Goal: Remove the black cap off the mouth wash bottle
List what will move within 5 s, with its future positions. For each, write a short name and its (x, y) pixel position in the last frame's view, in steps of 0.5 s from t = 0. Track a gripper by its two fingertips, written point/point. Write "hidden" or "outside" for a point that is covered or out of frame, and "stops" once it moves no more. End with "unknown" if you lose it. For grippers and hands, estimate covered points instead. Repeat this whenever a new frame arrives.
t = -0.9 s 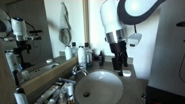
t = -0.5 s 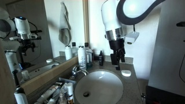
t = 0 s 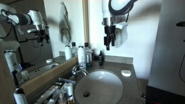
black bottle cap: (86, 44) (86, 44) (86, 44) (86, 44) (86, 44) (86, 44) (87, 44) (87, 42) (88, 38) (89, 34) (92, 41)
gripper: (113, 46)/(108, 50) (101, 38)/(96, 39) (95, 37)/(90, 39) (92, 39)/(87, 40) (90, 41)/(85, 42) (88, 43)/(84, 44) (88, 44)/(86, 44) (88, 41)/(85, 41) (87, 38)/(84, 38) (89, 33)/(86, 33) (94, 40)/(92, 40)

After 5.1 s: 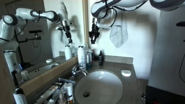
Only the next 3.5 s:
black bottle cap: (93, 42) (96, 55) (99, 61) (99, 63) (99, 65) (100, 66) (101, 66) (101, 67)
slim black bottle: (101, 59) (101, 59) (104, 60) (109, 64) stops
gripper: (94, 41)/(92, 42) (98, 54)/(95, 55) (102, 61)/(99, 61) (101, 62)/(98, 63) (102, 63)/(99, 65) (104, 61)/(98, 64) (103, 53)/(97, 54) (104, 40)/(97, 42)

